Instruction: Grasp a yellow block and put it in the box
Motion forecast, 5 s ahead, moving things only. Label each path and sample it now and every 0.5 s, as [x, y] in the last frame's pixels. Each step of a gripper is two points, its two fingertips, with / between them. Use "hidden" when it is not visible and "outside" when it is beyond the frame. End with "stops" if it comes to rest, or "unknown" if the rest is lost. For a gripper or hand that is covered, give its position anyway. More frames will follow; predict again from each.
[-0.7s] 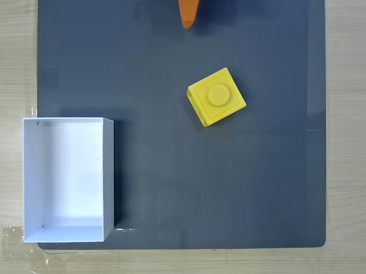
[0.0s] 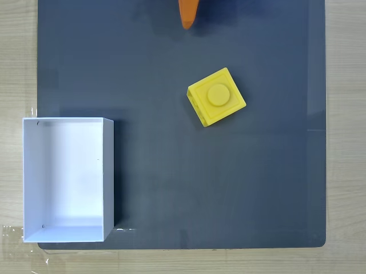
yellow block: [216, 98] [216, 98] [216, 99] [216, 101] [216, 103] [160, 137] [91, 179] [38, 212] [49, 208] [59, 203] [59, 200]
gripper: [190, 34]/[190, 34] [190, 41]/[190, 41] [192, 65]/[237, 32] [209, 79]/[244, 38] [210, 100]/[236, 69] [217, 130]/[236, 112] [116, 206]/[155, 202] [37, 193]/[71, 197] [56, 180]/[84, 182] [58, 180]/[114, 182] [79, 193]/[147, 189]

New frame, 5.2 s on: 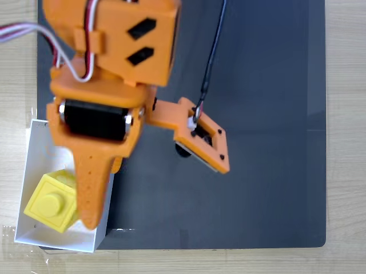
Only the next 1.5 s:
gripper: [107, 173]/[151, 171] [202, 63]/[204, 63] [199, 31]/[200, 31] [196, 34]/[197, 34]

